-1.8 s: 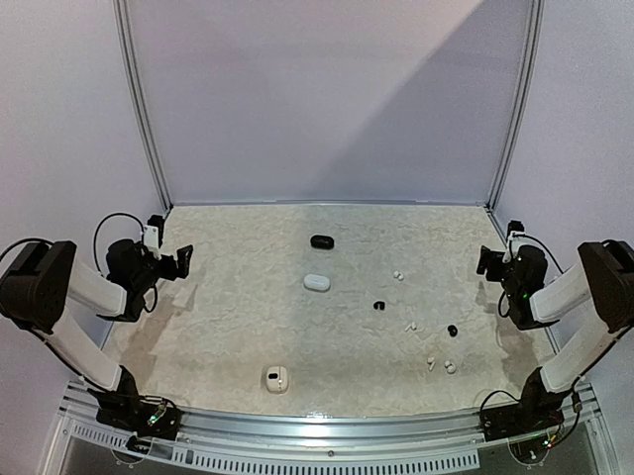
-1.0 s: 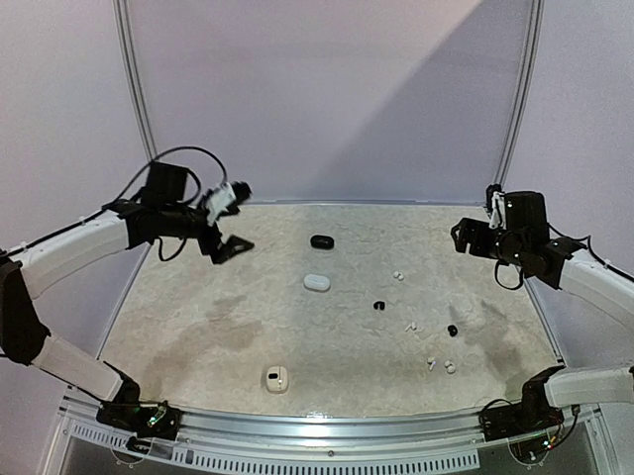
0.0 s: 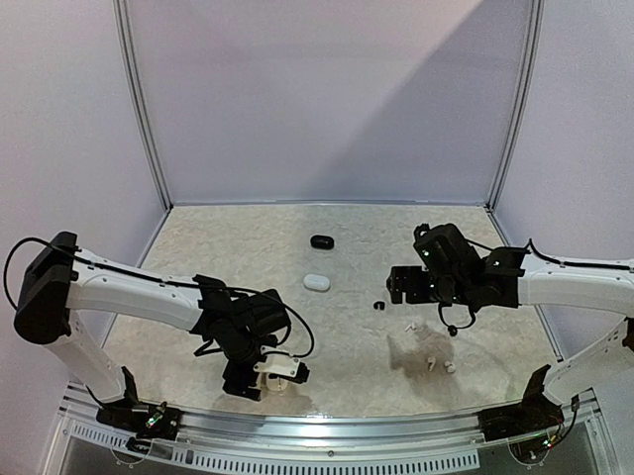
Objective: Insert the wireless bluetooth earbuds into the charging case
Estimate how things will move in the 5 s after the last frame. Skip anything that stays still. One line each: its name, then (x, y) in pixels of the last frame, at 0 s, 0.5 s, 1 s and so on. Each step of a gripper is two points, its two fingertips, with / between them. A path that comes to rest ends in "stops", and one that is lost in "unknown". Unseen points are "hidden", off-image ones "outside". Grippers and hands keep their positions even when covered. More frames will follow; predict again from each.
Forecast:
cream earbud charging case: (276, 379) (277, 379) (284, 361) (298, 290) (301, 216) (298, 205) (300, 214) (304, 225) (305, 229) stops
robot's left gripper: (269, 364)/(257, 400) (276, 367)/(269, 397) (281, 364)/(277, 385) (289, 267)/(294, 293) (289, 201)/(302, 225) (288, 196)/(300, 220) (272, 210)/(279, 253) (284, 224)/(281, 251) (298, 236)/(297, 254) (300, 236)/(299, 250) (299, 238)/(299, 248)
robot's right gripper: (387, 284)/(426, 283) (385, 283)/(425, 284) (386, 282)/(426, 283) (357, 243)/(390, 247) (305, 197)/(324, 198) (292, 213)/(297, 213) (307, 226)/(311, 221) (309, 236)/(309, 226) (308, 242)/(308, 232) stops

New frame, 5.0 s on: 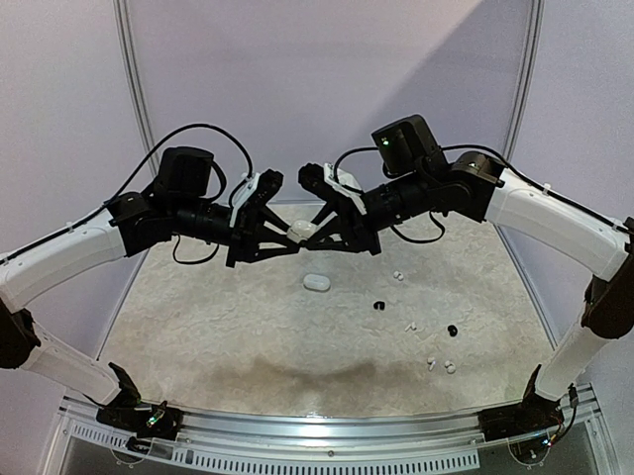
cream earbud charging case: (303, 233) (304, 234) (298, 238) (297, 248) (303, 250) (307, 247) (301, 249) (296, 249) (295, 249) (295, 249) (294, 244)
robot's left gripper: (299, 238)/(299, 248) (300, 240)/(299, 249) (296, 239)/(295, 250) (291, 251)/(290, 262) (295, 256)/(295, 265) (301, 257)/(302, 264) (295, 259)/(296, 267) (291, 258)/(292, 266) stops
robot's right gripper: (306, 246)/(306, 235) (302, 256)/(305, 227) (298, 251)/(304, 222) (301, 242)/(309, 217) (301, 237)/(310, 214) (325, 176)/(343, 172) (407, 307)/(433, 305) (422, 354)/(443, 351) (421, 359)/(434, 358) (424, 362)/(435, 361) (417, 341)/(423, 340)

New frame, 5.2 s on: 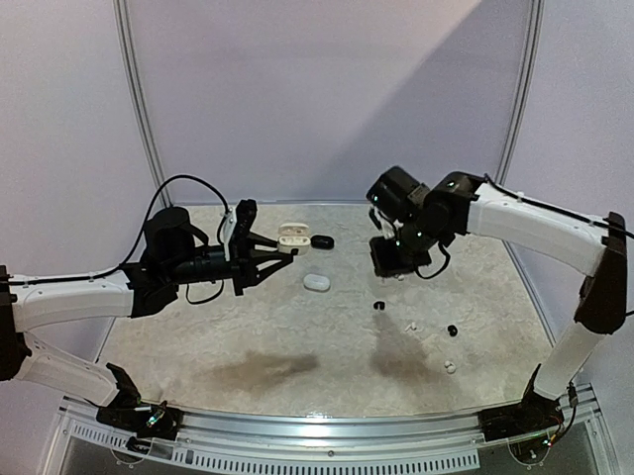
cream earbud charging case: (293, 239) (291, 226) (289, 223) (289, 223) (289, 223) (289, 223) (289, 223) (289, 222) (289, 221) stops
white stemmed earbud: hidden (308, 196) (301, 197) (298, 206) (298, 210) (297, 210) (297, 210) (298, 209) hidden (388, 342) (386, 348)
robot's left gripper: (289, 249)/(291, 257) (287, 234)/(289, 242) (285, 232)/(288, 240) stops
robot's right gripper: (378, 275)/(384, 274) (305, 201)/(311, 198) (297, 203)/(302, 198) (295, 213)/(301, 207) (296, 216)/(301, 211) (294, 217)/(300, 211) (295, 217)/(301, 210) (295, 214)/(301, 207) (364, 204)/(371, 202) (384, 342)/(390, 340) (371, 354)/(393, 349)

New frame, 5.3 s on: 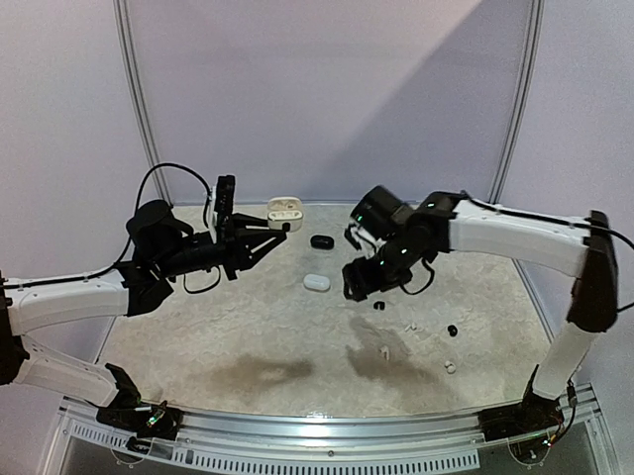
cream earbud charging case: (285, 215) (278, 196) (278, 196) (278, 195) (277, 193) (276, 193) (275, 193) (276, 193) (276, 194) (273, 203) (273, 207)
robot's left gripper: (281, 226)/(284, 232) (278, 209)/(278, 216) (278, 209)/(278, 215) (278, 208)/(277, 214) (277, 206)/(276, 212) (277, 203)/(277, 214) (276, 200)/(277, 211) (276, 200)/(276, 206) (275, 199)/(276, 205) (272, 213)/(275, 219) (270, 214)/(273, 221)
robot's right gripper: (345, 297)/(374, 287) (306, 209)/(318, 192) (291, 206)/(296, 194) (288, 211)/(291, 202) (286, 210)/(288, 204) (286, 211)/(288, 205) (286, 211)/(288, 204) (286, 210)/(288, 204) (293, 215)/(305, 201) (352, 302)/(377, 296) (369, 351)/(391, 343)

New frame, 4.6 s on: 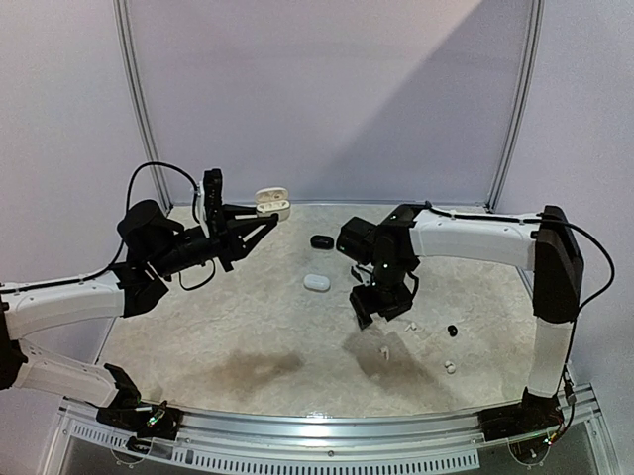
white stemmed earbud: (384, 352) (384, 352) (384, 352) (364, 321) (329, 267) (294, 213) (278, 192) (281, 197) (282, 201) stops
robot's right gripper: (361, 327)/(386, 319) (371, 353)/(391, 345) (378, 353)/(385, 351) (353, 295)/(359, 293) (302, 171)/(307, 168) (275, 195)/(280, 190) (276, 198)/(280, 192) (278, 203)/(282, 198) (277, 209)/(283, 200) (275, 211)/(284, 199) (275, 219)/(290, 200)

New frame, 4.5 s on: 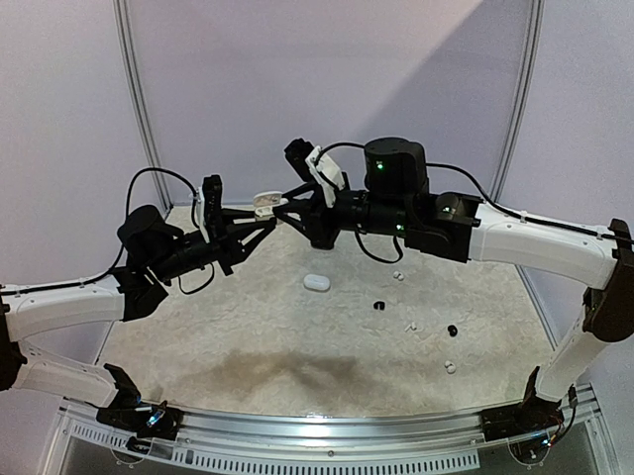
robot's right gripper: (275, 211)/(284, 199) (275, 220)/(291, 200) (295, 204)/(310, 186) (294, 207)/(294, 207) (285, 212)/(285, 212) (285, 212)/(285, 212) (381, 200)/(403, 202) (402, 315)/(425, 311) (406, 328)/(427, 325) (407, 330)/(426, 326) (407, 326)/(417, 324)

